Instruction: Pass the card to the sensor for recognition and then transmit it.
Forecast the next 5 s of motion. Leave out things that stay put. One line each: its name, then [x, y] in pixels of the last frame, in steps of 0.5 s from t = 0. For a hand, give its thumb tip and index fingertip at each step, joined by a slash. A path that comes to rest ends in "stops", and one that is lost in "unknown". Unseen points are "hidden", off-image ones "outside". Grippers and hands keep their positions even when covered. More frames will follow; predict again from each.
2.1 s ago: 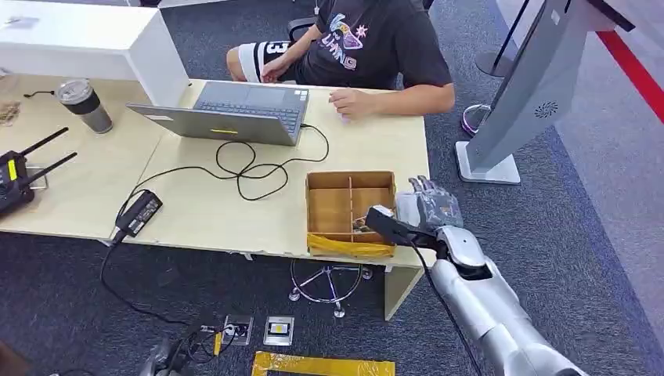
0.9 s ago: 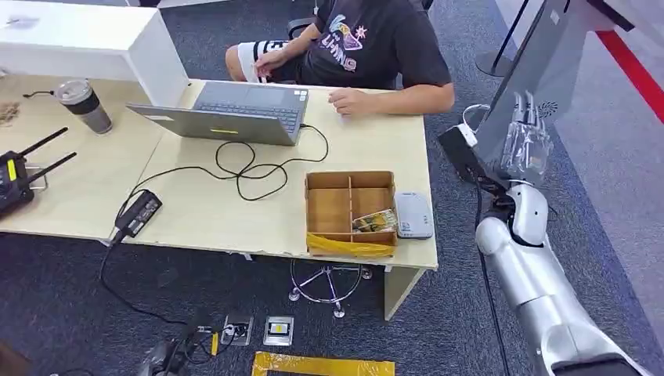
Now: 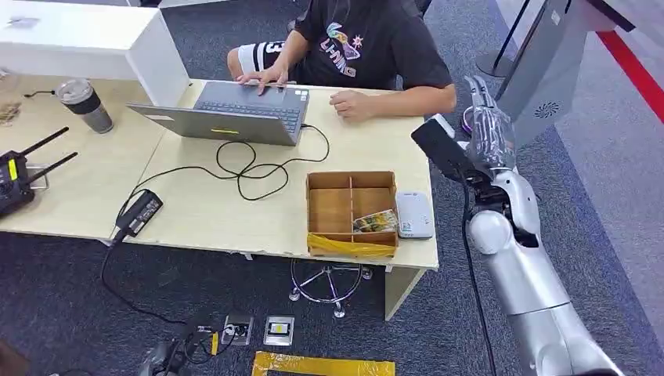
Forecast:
right robot hand: [460, 125]/[466, 77] [443, 137]/[446, 85] [416, 163]/[415, 108] [392, 184]/[389, 127] [384, 195]/[385, 140] [380, 206]/[380, 152] [377, 213]/[377, 161] [375, 219]/[375, 168] [375, 223]/[375, 172] stops
human hand on the left: [280, 85]/[259, 92] [276, 79]/[253, 83] [268, 67]/[242, 64] [262, 51]/[240, 48] [265, 54]/[247, 56] [266, 59]/[249, 64] [268, 66]/[253, 70] [273, 75]/[261, 77] [276, 80]/[264, 79] stops

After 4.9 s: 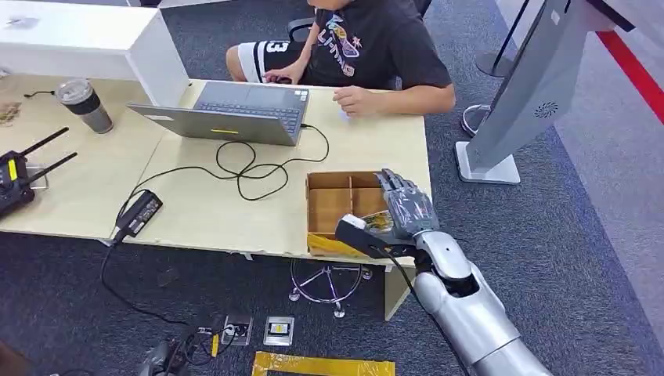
yellow patterned card: [375, 221] [375, 221] [375, 221] [375, 221] [375, 221] [375, 221] [375, 221] [375, 220] [380, 207] [399, 159] hidden
right robot hand: [376, 224]/[376, 173] [377, 224]/[376, 176] [379, 223]/[375, 190] [379, 223]/[376, 191] [380, 223]/[376, 193] [380, 224]/[376, 199] [380, 225]/[377, 208] [381, 223]/[378, 212] [386, 209]/[383, 200] [405, 149]/[399, 142] [407, 117]/[400, 108]
human hand on the right: [337, 95]/[333, 100] [338, 95]/[334, 101] [340, 92]/[336, 99] [339, 95]/[335, 102] [339, 93]/[335, 101] [339, 93]/[335, 101] [339, 94]/[336, 100] [339, 95]/[335, 101] [339, 95]/[335, 101] [345, 94]/[341, 101] [370, 87]/[363, 94]

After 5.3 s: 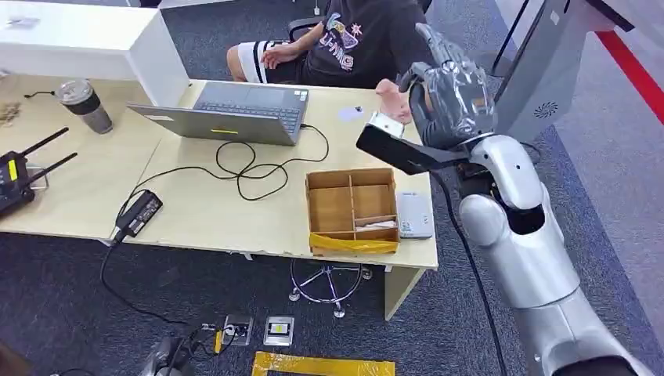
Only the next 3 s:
yellow patterned card: hidden [359, 21] [382, 81] [411, 103] [369, 93] [328, 89] [339, 99]
right robot hand: [409, 98]/[400, 88] [366, 19]/[361, 6] [388, 75]/[382, 62] [418, 101]/[417, 83] [436, 103]/[439, 50] [474, 133]/[487, 74] [510, 169]/[533, 129]
left robot hand: [189, 350]/[179, 333] [211, 337]/[201, 315] [218, 336]/[209, 312] [222, 332]/[217, 306] [223, 331]/[222, 302] [209, 339]/[204, 315] [192, 348]/[184, 330]
human hand on the left: [274, 64]/[262, 63] [275, 59]/[262, 57] [275, 61]/[262, 59] [274, 69]/[262, 69] [265, 69]/[254, 71] [246, 69]/[234, 72] [229, 75]/[218, 78]
human hand on the right: [385, 82]/[377, 90] [389, 90]/[380, 96] [378, 78]/[373, 95] [409, 100]/[397, 114] [375, 97]/[360, 105] [333, 88]/[322, 99] [345, 90]/[334, 106]

